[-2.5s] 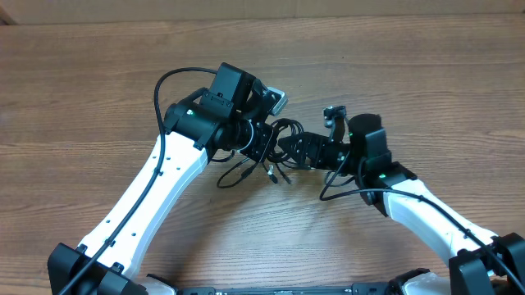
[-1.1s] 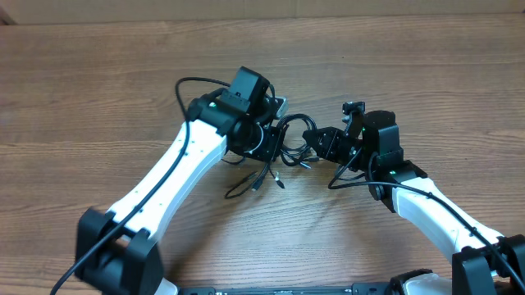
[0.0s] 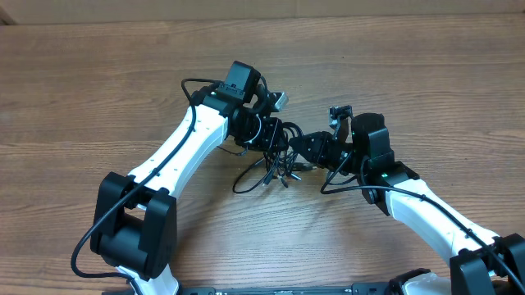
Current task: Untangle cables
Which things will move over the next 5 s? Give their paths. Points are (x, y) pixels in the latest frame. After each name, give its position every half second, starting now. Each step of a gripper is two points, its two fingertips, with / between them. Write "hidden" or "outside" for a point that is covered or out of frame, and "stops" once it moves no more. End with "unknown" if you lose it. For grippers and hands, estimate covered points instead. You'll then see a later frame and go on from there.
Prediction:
short black cable: (276, 156) (280, 155) (292, 151) (311, 149) (320, 149) (320, 149) (323, 149) (329, 148) (336, 148) (326, 145) (291, 137)
thin black USB cable: (267, 163) (272, 165) (284, 162) (304, 160) (314, 160) (312, 159) (313, 159) (319, 157) (326, 156) (317, 152) (286, 143)
thick black USB cable: (284, 152) (286, 152) (295, 147) (313, 144) (323, 145) (324, 145) (327, 145) (335, 144) (342, 142) (332, 139) (296, 133)
robot's left gripper: (283, 146)/(288, 147) (260, 148)/(289, 149) (241, 126)/(274, 123) (245, 124)/(270, 138) (273, 136)/(293, 148) (280, 143)/(304, 155) (285, 136)/(310, 149) (312, 144)/(328, 154) (341, 148)/(346, 157) (343, 143)/(350, 139) (291, 95)/(291, 95)
robot's right gripper: (292, 143)/(292, 143) (291, 144)/(291, 144) (307, 129)/(307, 129) (330, 128)/(330, 128) (335, 129)/(335, 129) (335, 129)/(335, 129) (335, 129)/(335, 129) (335, 130)/(335, 130) (337, 127)/(337, 127) (341, 114)/(341, 114) (358, 104)/(358, 104)

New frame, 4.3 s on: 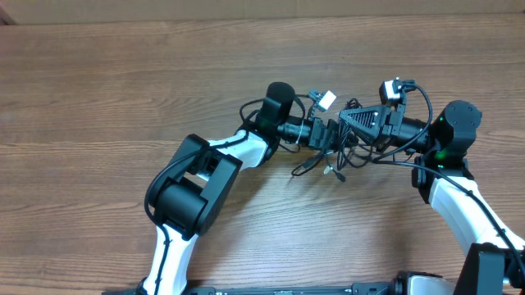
short black cable: (340, 147) (305, 140) (270, 133) (235, 125) (248, 140) (260, 154) (266, 160) stops
thin black USB cable: (330, 156) (299, 147) (267, 138) (236, 129) (248, 137) (260, 145) (267, 148) stops
thick black USB cable: (347, 142) (310, 136) (274, 130) (237, 124) (250, 143) (262, 162) (267, 170) stops
robot's left gripper: (346, 144)/(358, 143) (330, 121)/(330, 121) (228, 69)/(228, 69) (248, 92)/(248, 92) (259, 105)/(259, 105) (184, 123)/(216, 99) (218, 148)/(245, 137) (229, 155)/(242, 154) (234, 154)/(244, 155) (234, 151)/(242, 153) (236, 163)/(236, 163)
robot's right gripper: (340, 116)/(340, 116) (347, 108)/(347, 108) (346, 122)/(346, 123) (319, 131)/(335, 135) (307, 138)/(325, 140) (300, 156)/(327, 161) (307, 170)/(337, 179) (296, 157)/(323, 164) (292, 160)/(320, 166) stops

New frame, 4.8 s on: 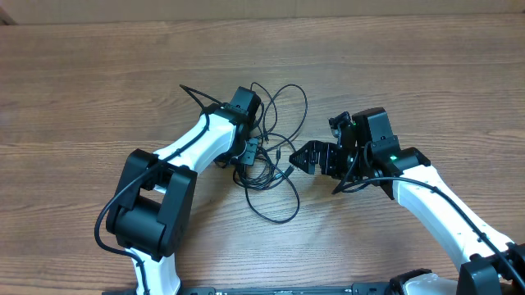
short black cable: (267, 160) (269, 152) (271, 145) (280, 140) (315, 144) (335, 147) (338, 147) (338, 147) (338, 147) (320, 143) (291, 135)
thin black USB cable: (269, 149) (271, 143) (273, 137) (279, 132) (304, 135) (318, 137) (321, 138) (321, 138) (321, 138) (306, 140) (282, 143)
thick black USB cable: (268, 170) (271, 162) (273, 154) (283, 148) (322, 152) (344, 155) (349, 156) (349, 156) (349, 156) (330, 149) (298, 138)
robot's left gripper: (238, 160)/(238, 160) (238, 138)/(239, 138) (248, 132)/(248, 132) (256, 112)/(256, 112) (185, 88)/(186, 88) (150, 96)/(169, 89) (261, 93)/(295, 107) (321, 122)/(344, 137) (340, 139)/(374, 147) (354, 159)/(354, 159) (294, 123)/(294, 123)
robot's right gripper: (292, 160)/(320, 166) (297, 157)/(325, 163) (266, 161)/(292, 167) (282, 163)/(307, 179) (355, 158)/(382, 181) (390, 145)/(421, 170) (380, 125)/(409, 150) (393, 134)/(422, 162) (428, 142)/(451, 176) (425, 142)/(447, 176) (364, 132)/(392, 157)

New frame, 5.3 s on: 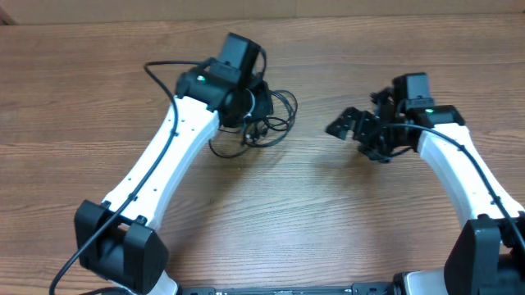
short black cable: (258, 124) (255, 119) (256, 117) (253, 120) (232, 132) (199, 130) (225, 131) (230, 133) (237, 131) (230, 124) (200, 117)
thin black USB cable: (249, 129) (248, 124) (249, 122) (246, 125) (225, 142) (188, 141) (212, 140) (218, 140) (225, 138) (223, 130) (199, 122)
thick black USB cable: (267, 123) (263, 120) (262, 121) (259, 122) (244, 129) (214, 130) (232, 135) (236, 137) (244, 136) (247, 121) (229, 104)
robot's left gripper: (261, 110)/(261, 110) (260, 113)/(260, 113) (260, 116)/(260, 116) (259, 118)/(260, 118) (200, 134)/(200, 134) (193, 117)/(193, 117) (241, 121)/(241, 121) (247, 120)/(248, 120) (253, 119)/(254, 119) (244, 124)/(244, 124) (171, 126)/(171, 126)
robot's right gripper: (324, 129)/(353, 145) (287, 125)/(305, 125) (278, 121)/(289, 122) (264, 121)/(269, 123) (325, 98)/(325, 98) (366, 91)/(369, 94) (285, 120)/(289, 124) (268, 131)/(272, 136) (261, 128)/(265, 133) (258, 114)/(258, 114) (335, 71)/(335, 71)

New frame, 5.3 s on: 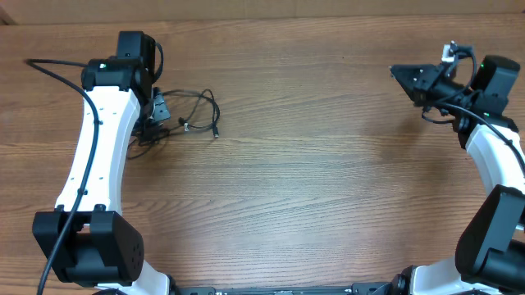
short black cable: (163, 123) (207, 124) (222, 129) (227, 133) (218, 135) (213, 139) (207, 144) stops
thin black USB cable: (165, 127) (203, 129) (217, 135) (222, 139) (215, 138) (209, 139) (203, 140) stops
thick black USB cable: (188, 113) (228, 122) (239, 130) (247, 131) (245, 125) (238, 129) (230, 132) (230, 130) (230, 130) (230, 131) (230, 135)
robot's left gripper: (144, 124)/(144, 124) (211, 115)/(212, 115) (236, 122)/(236, 122) (244, 124)/(244, 124) (143, 137)/(144, 137) (201, 117)/(214, 117) (193, 115)/(233, 107) (202, 121)/(219, 114) (212, 130)/(218, 128) (215, 125)/(216, 125) (221, 118)/(222, 118)
robot's right gripper: (392, 70)/(392, 70) (310, 115)/(324, 125) (253, 135)/(277, 163) (262, 137)/(262, 137) (361, 103)/(361, 103) (399, 116)/(400, 117) (367, 121)/(380, 132) (320, 120)/(343, 130) (320, 122)/(344, 132) (319, 121)/(344, 131) (284, 121)/(309, 122)

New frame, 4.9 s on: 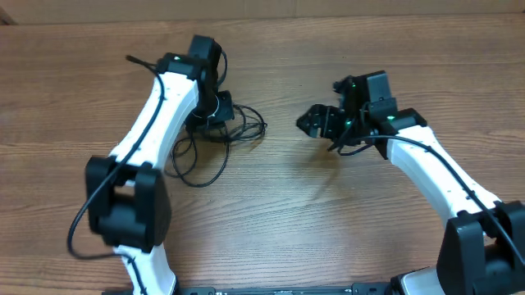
short black cable: (208, 146) (208, 145) (210, 145) (216, 144) (198, 112) (146, 92) (77, 96) (27, 96) (56, 77) (72, 91) (81, 99)
thin black USB cable: (203, 143) (204, 145) (206, 148) (214, 153) (226, 134) (246, 125) (268, 131) (287, 135) stops
thick black USB cable: (231, 134) (227, 139) (227, 145) (239, 155) (277, 132) (330, 119) (358, 133) (367, 148) (346, 149) (340, 151) (336, 152)
robot's left gripper: (222, 124)/(222, 124) (230, 115)/(230, 115) (236, 114)/(237, 114) (241, 114)/(241, 114) (162, 93)/(162, 93) (56, 83)/(57, 83) outside outside outside (39, 134)/(58, 101) (102, 69)/(123, 37)
robot's right gripper: (296, 123)/(322, 128) (249, 127)/(275, 117) (231, 127)/(255, 115) (228, 137)/(236, 133) (326, 121)/(326, 121) (407, 135)/(407, 135) (468, 158)/(468, 158) (426, 144)/(426, 144) (385, 149)/(385, 149) (370, 151)/(370, 151) (381, 129)/(381, 129)

